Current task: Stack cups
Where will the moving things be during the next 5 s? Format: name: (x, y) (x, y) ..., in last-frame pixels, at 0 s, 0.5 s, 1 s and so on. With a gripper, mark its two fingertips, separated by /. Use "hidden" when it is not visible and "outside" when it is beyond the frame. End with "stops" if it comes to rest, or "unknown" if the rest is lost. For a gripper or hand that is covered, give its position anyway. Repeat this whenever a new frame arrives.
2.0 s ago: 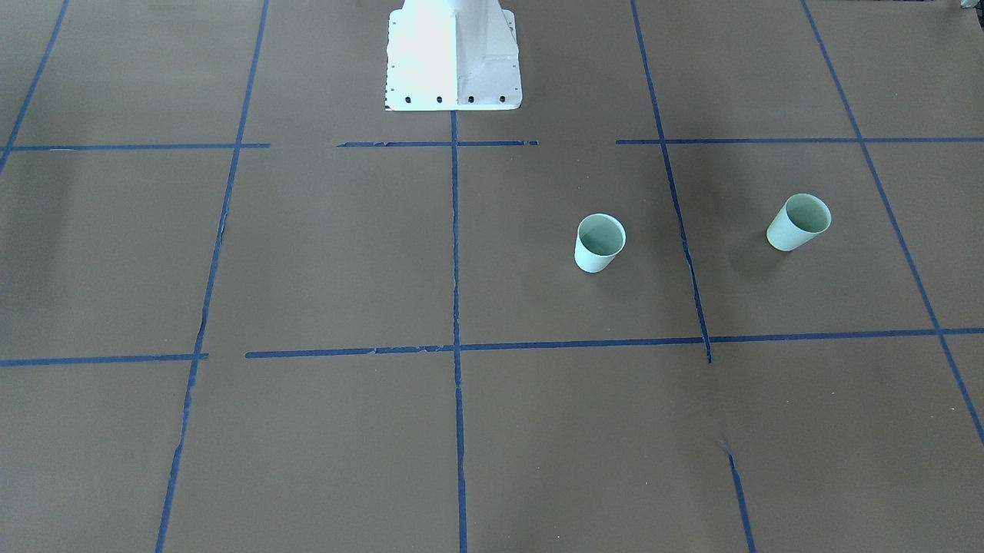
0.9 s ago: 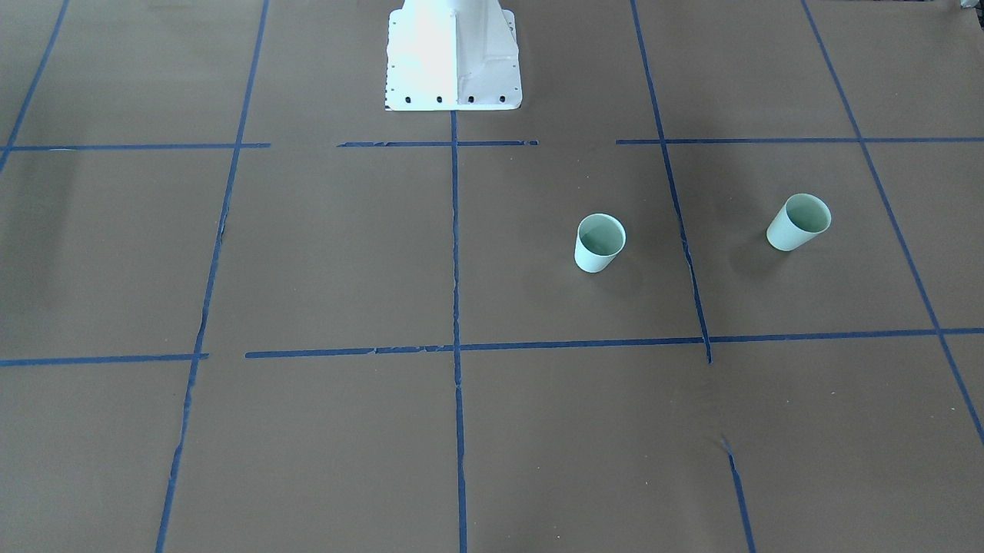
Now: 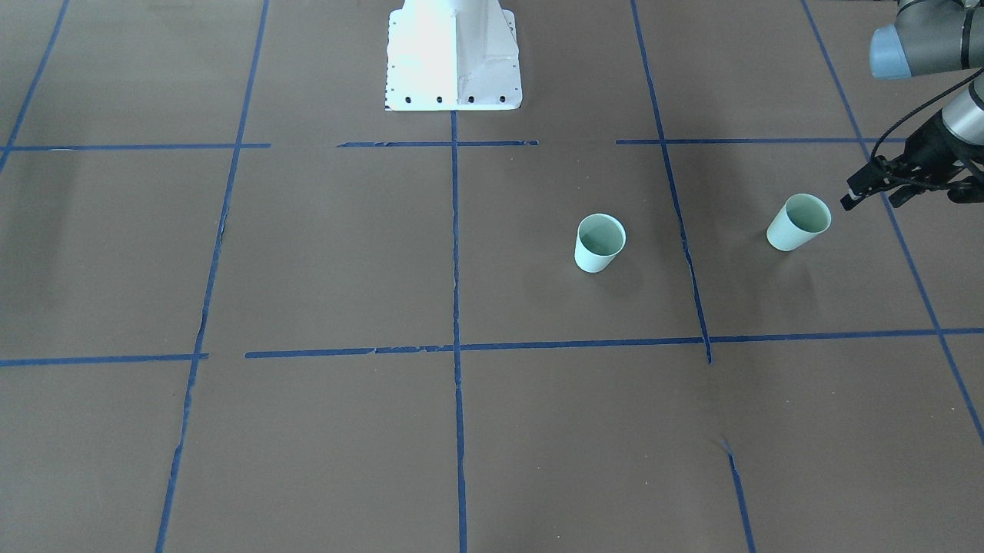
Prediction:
mint green cup: (798, 223) (798, 223) (798, 223) (799, 217) (802, 198) (777, 190) (712, 195) (647, 201) (622, 214) (614, 224) (609, 231)
robot's left gripper: (890, 207)/(845, 209) (854, 215)/(810, 217) (834, 222)/(792, 223) (812, 226)/(802, 226) (814, 203)/(812, 203) (824, 179)/(823, 179) (761, 182)/(760, 182) (659, 195)/(657, 195) (638, 211)/(636, 211) (634, 219)/(632, 220) (632, 219)/(630, 220)

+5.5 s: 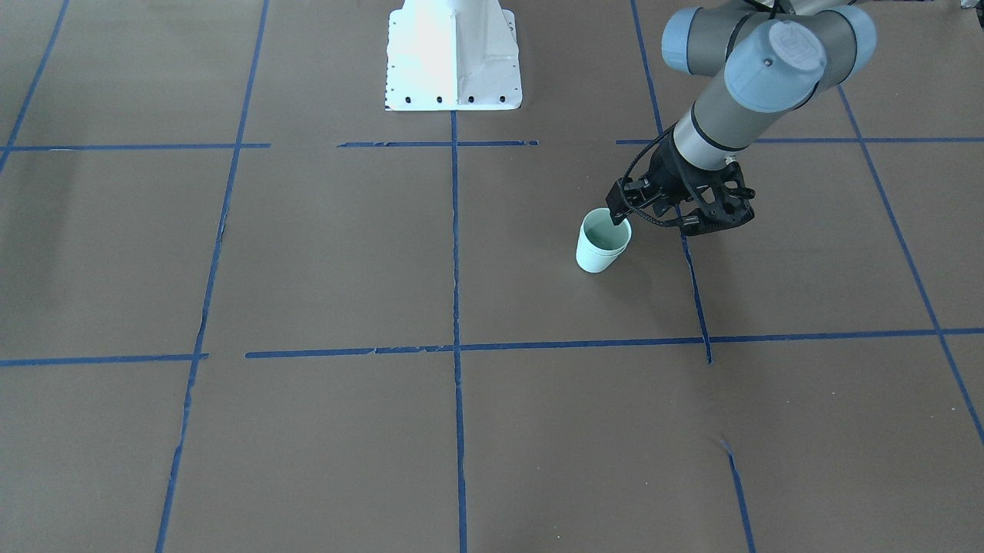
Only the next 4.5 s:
robot's left gripper: (648, 216)/(615, 221) (695, 217)/(641, 223) (857, 238)/(795, 237) outside/(948, 228) outside outside stops

